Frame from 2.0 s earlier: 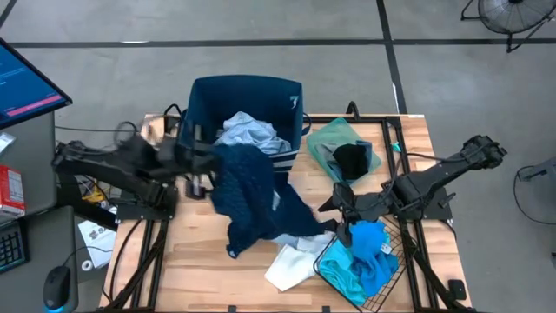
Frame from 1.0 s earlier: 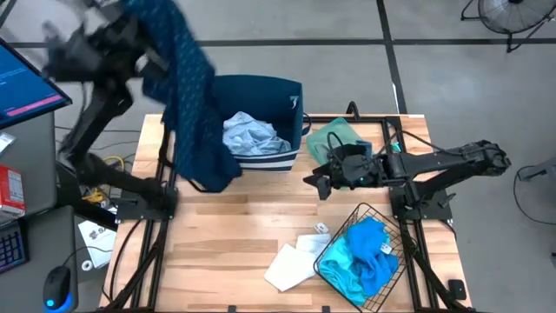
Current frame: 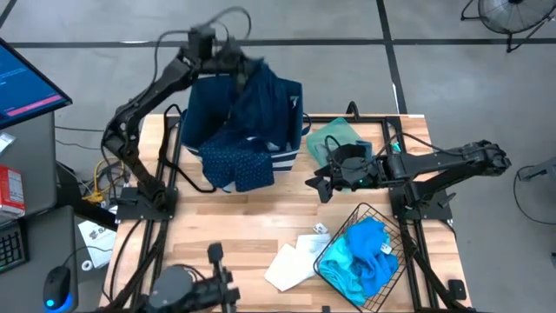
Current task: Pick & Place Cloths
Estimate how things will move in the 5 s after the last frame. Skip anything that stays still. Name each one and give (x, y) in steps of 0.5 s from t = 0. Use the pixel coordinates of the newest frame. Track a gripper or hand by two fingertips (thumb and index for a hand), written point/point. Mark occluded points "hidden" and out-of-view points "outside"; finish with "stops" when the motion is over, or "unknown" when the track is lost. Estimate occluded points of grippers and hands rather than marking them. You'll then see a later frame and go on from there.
navy dotted garment: (249, 132) (243, 150) stops
robot's left gripper: (263, 63)/(263, 64) (244, 117)/(244, 118) (236, 135)/(237, 137) (251, 115)/(254, 131) (252, 128)/(249, 151) (256, 149)/(257, 172) (267, 153)/(268, 172) (259, 156)/(259, 159) (233, 90)/(233, 90) (207, 142)/(207, 142) (207, 189)/(209, 192)
robot's right gripper: (305, 181)/(313, 172) (306, 181)/(315, 171) (308, 178)/(316, 168) (307, 182)/(314, 172) (306, 184)/(315, 176) (303, 184)/(309, 170) (304, 184)/(309, 170) (304, 187)/(309, 173) (303, 183)/(309, 170) (296, 183)/(303, 172) (289, 212)/(292, 201)

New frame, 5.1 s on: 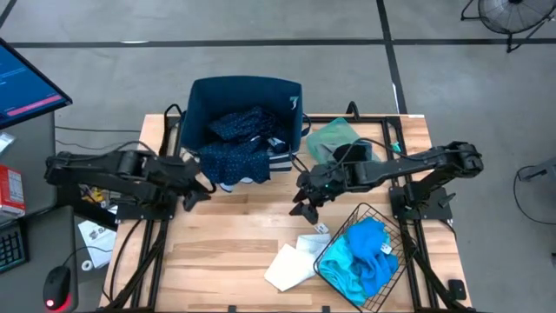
navy dotted garment: (242, 149) (242, 149) (242, 146) (241, 143) (231, 137) (235, 133) (238, 134) stops
robot's left gripper: (208, 190)/(211, 197) (219, 175)/(229, 185) (221, 161)/(228, 164) (229, 156)/(229, 156) (197, 100)/(197, 100) (230, 96)/(230, 96) (232, 113)/(232, 113) (229, 119)/(232, 128) (218, 128)/(220, 142) (226, 160)/(225, 177) (233, 156)/(234, 162)

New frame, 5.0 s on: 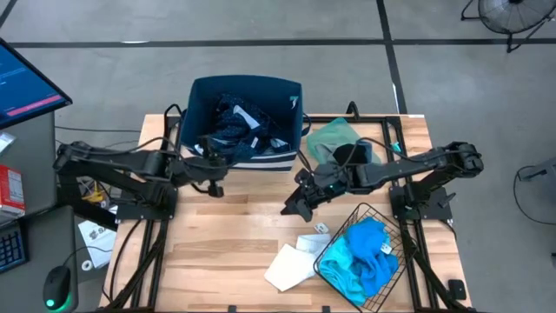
white cloth: (296, 261) (296, 261) (296, 261) (296, 261) (296, 261) (296, 261) (296, 261) (298, 260) (301, 257) (306, 240) (316, 231)
robot's left gripper: (233, 156)/(234, 162) (225, 116)/(225, 116) (228, 112)/(229, 113) (225, 110)/(232, 123) (201, 162)/(192, 175) (192, 201)/(192, 201) (141, 183)/(141, 183) (131, 165)/(131, 165) (134, 165)/(134, 165) (149, 162)/(149, 162) (160, 168)/(160, 168)
robot's right gripper: (281, 212)/(284, 204) (281, 215)/(284, 206) (282, 217)/(285, 207) (283, 222)/(285, 211) (283, 233)/(282, 216) (282, 242)/(286, 225) (283, 273)/(289, 257) (292, 275)/(298, 259) (295, 264)/(296, 261) (279, 237)/(280, 236) (321, 235)/(321, 235)

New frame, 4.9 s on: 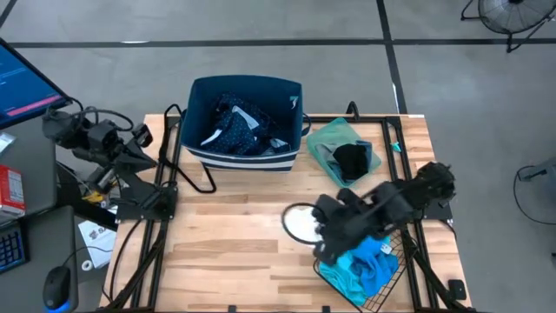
white cloth: (311, 227) (336, 259) (363, 254) stops
robot's left gripper: (156, 165)/(156, 165) (165, 172)/(165, 172) (166, 169)/(166, 169) (170, 165)/(170, 165) (163, 145)/(163, 145) (148, 129)/(148, 129) (160, 144)/(160, 144) (168, 166)/(168, 166) (188, 202)/(188, 202) (199, 219)/(199, 219) (199, 225)/(199, 225)
robot's right gripper: (315, 228)/(315, 228) (342, 261)/(342, 261) (370, 253)/(371, 252) (366, 259)/(371, 252) (357, 245)/(364, 231) (366, 156)/(366, 155) (383, 147)/(383, 147) (364, 165)/(364, 165) (350, 181)/(350, 181) (346, 192)/(346, 192) (346, 192)/(346, 192)

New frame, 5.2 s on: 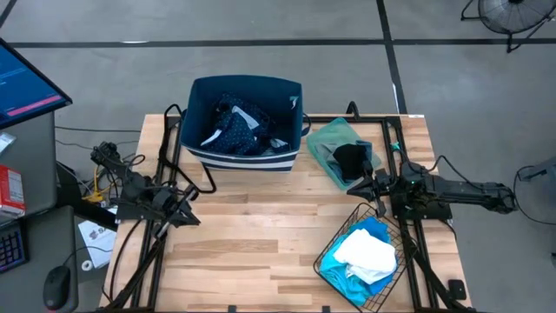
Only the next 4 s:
human hand: outside outside outside outside (21, 295)/(43, 287) (50, 276)/(69, 279) stops

